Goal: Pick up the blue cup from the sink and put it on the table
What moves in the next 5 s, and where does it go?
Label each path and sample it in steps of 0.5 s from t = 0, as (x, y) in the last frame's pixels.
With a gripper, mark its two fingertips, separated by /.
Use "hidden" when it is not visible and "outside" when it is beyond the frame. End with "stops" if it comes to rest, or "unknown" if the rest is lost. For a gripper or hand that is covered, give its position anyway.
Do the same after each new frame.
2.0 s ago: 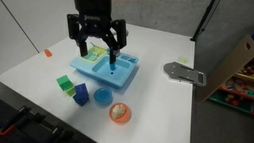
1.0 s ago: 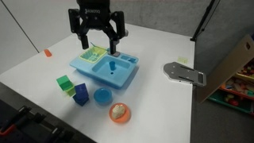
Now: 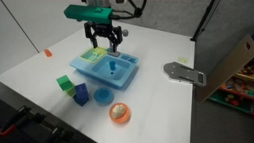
gripper: (114, 52)/(97, 48) (118, 58)/(102, 54) (119, 61)/(104, 58) (119, 62)/(105, 59) (117, 65)/(103, 62) (118, 64)/(105, 61) (118, 64)/(106, 62) (120, 64)/(107, 62) (120, 64)/(108, 62) (118, 66)/(108, 64) (117, 66)/(111, 65)

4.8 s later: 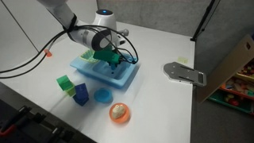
small blue cup: (113, 65) (113, 63) (112, 58) (112, 53) (125, 61) (136, 70) (143, 83) (142, 91) (142, 93) stops
gripper: (117, 67)/(110, 65) (116, 65)/(110, 63) (115, 58)/(109, 57) (115, 54)/(108, 53) (128, 57)/(120, 56) (142, 73)/(134, 71) (147, 86)/(140, 83) (146, 94)/(139, 90) (146, 95)/(140, 92) (145, 95)/(139, 92) (147, 95)/(138, 89)

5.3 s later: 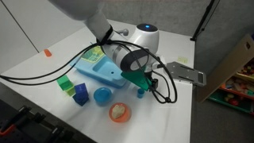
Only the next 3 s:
gripper: (150, 90)/(137, 83) (146, 77)/(133, 71) (135, 66)/(122, 61) (125, 60)/(111, 55) (111, 48)/(96, 44) (97, 31)/(81, 28) (90, 11)/(72, 9)

